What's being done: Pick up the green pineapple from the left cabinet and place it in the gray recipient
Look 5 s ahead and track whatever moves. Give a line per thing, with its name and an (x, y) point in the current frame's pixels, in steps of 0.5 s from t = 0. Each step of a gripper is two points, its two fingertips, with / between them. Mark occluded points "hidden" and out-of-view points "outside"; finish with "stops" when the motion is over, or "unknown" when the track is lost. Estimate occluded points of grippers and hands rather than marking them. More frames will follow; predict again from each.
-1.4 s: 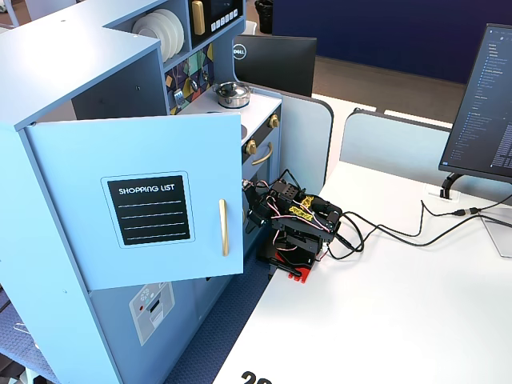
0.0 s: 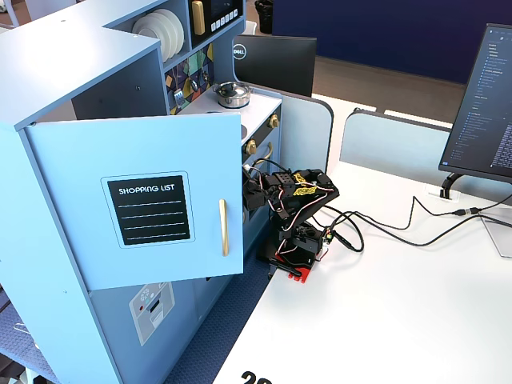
black robot gripper: (222, 206)/(217, 213) (206, 192)/(197, 206) (193, 186)/(183, 202) (179, 182)/(170, 199) (169, 183)/(162, 195) (172, 177)/(167, 187) (193, 162)/(188, 171) (214, 146)/(209, 156) (194, 119)/(189, 128) (186, 107)/(179, 120) (206, 122)/(199, 135)

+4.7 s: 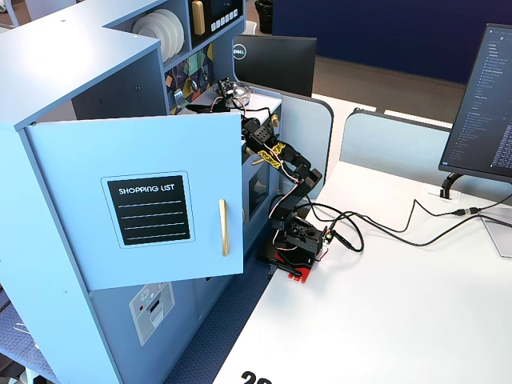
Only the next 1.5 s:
black robot gripper: (186, 106)/(178, 122) (219, 133)/(213, 143) (238, 214)/(235, 217) (249, 231)/(246, 232)

